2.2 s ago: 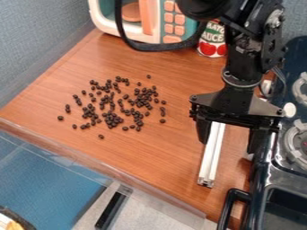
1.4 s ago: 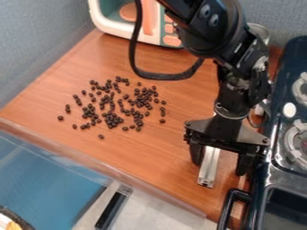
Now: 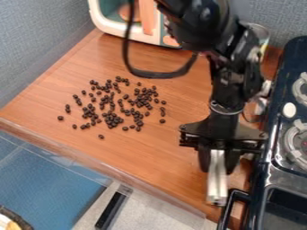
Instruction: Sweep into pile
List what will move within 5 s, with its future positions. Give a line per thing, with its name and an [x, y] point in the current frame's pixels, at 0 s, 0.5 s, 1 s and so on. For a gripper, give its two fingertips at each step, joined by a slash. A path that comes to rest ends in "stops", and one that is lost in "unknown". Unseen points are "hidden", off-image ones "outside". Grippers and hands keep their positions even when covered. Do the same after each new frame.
silver aluminium bar: [217, 159] [177, 148] [136, 136] [109, 134] [92, 139] [78, 141] [75, 139] [74, 135] [75, 135] [82, 121] [89, 107]
dark coffee beans: [117, 105] [117, 105] [117, 105] [117, 105] [117, 105] [117, 105] [117, 105] [117, 105] [117, 105] [118, 103] [121, 99]
black robot gripper: [205, 171]/[229, 173] [169, 161]/[189, 156] [132, 151]/[148, 138] [109, 148]/[121, 132] [93, 151]/[104, 134] [80, 154]/[91, 137] [76, 150]/[87, 134] [76, 146]/[85, 130] [76, 145]/[86, 130] [83, 131]/[92, 117] [90, 116]/[98, 103]

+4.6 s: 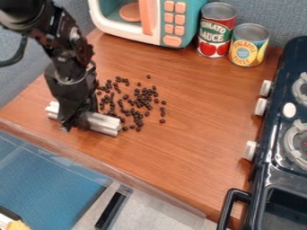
silver aluminium bar: [83, 119] [90, 104] [99, 94] [109, 85] [115, 77] [117, 66] [123, 71] [133, 111] [126, 137] [129, 139] [130, 122]
dark coffee beans: [118, 102] [122, 98] [126, 95] [131, 91] [132, 91] [132, 90] [132, 90] [132, 90] [132, 90] [132, 90] [132, 88]
black robot gripper: [85, 129]/[93, 115] [91, 113]/[99, 100] [101, 103]/[108, 90] [111, 94]/[118, 82] [115, 87]/[122, 74] [116, 77]/[124, 64] [124, 82]/[131, 69] [135, 123]/[140, 109] [129, 150]/[135, 135] [132, 151]/[138, 136] [134, 134]/[138, 119]

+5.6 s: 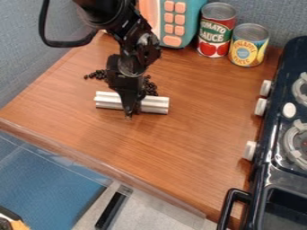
silver aluminium bar: [132, 102] [130, 93] [128, 85] [130, 78] [127, 66] [137, 74] [162, 98] [163, 102] [157, 95] [149, 86] [143, 81]
dark coffee beans: [132, 85] [132, 81] [132, 77] stops
black robot gripper: [135, 113]/[138, 99] [133, 103]/[136, 90] [130, 95]/[133, 82] [131, 88]/[135, 75] [129, 77]/[133, 64] [139, 85]/[142, 71] [167, 109]/[166, 95] [166, 112]/[164, 98] [160, 105]/[159, 91] [152, 96]/[150, 83] [146, 91]/[145, 78]

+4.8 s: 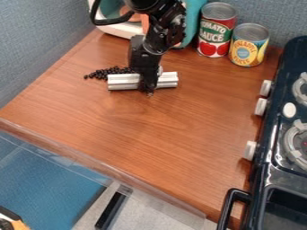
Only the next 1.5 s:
silver aluminium bar: [143, 81] [145, 75] [156, 71] [174, 96]
black robot gripper: [146, 91]/[145, 78] [147, 85]/[147, 72] [158, 82]/[160, 68] [175, 108]/[179, 94]

